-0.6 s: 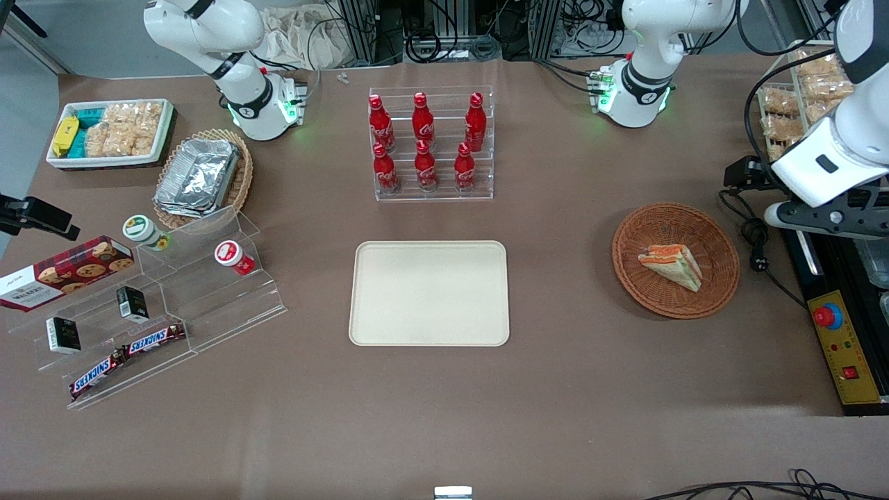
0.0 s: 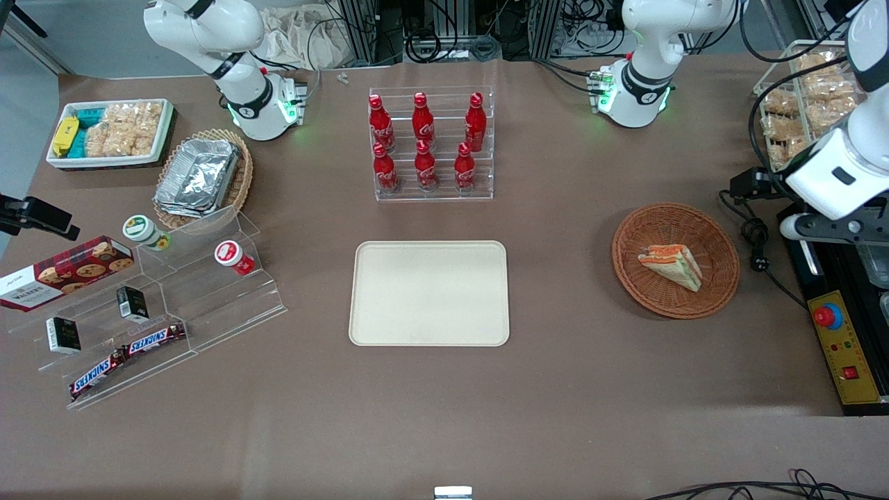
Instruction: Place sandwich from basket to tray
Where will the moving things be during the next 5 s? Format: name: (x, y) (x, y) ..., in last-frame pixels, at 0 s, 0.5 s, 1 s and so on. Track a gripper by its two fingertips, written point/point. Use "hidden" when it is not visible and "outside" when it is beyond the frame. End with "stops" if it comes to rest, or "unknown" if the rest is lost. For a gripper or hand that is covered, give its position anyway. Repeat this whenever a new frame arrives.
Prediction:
wrapped triangular sandwich: (672, 265) (672, 265) (672, 265) (672, 265) (672, 265) (672, 265) (673, 268) (678, 266) (622, 251) (542, 265) (487, 303)
gripper: (734, 208)/(795, 212) (734, 246)/(782, 228) (733, 265)/(750, 227) (716, 277)/(710, 237) (689, 275)/(686, 237) (682, 277)/(681, 241) (682, 272)/(682, 255) (692, 269)/(692, 258) (656, 249)/(658, 242) (533, 247)/(539, 243) (479, 297)/(486, 295)

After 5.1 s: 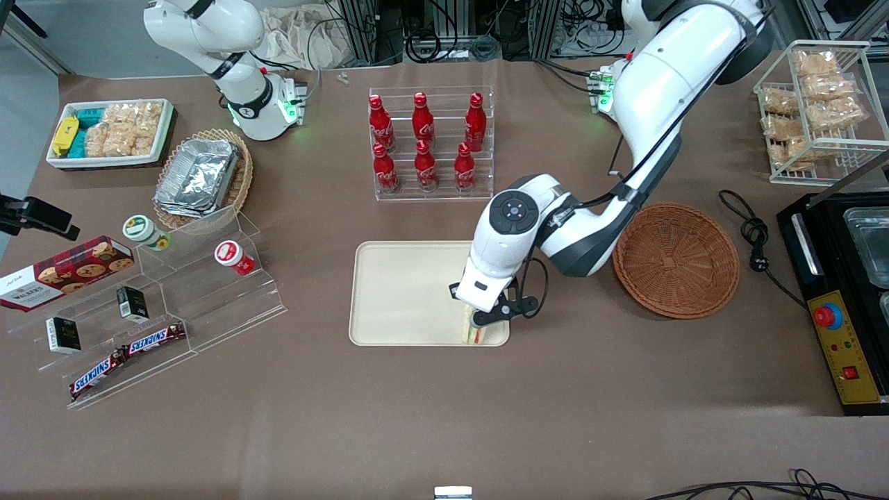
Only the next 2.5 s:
gripper: (473, 304)/(480, 302) (467, 296)/(476, 294) (471, 301)/(508, 289) (540, 315)/(583, 295) (680, 253)/(734, 250) (757, 233)/(818, 246)

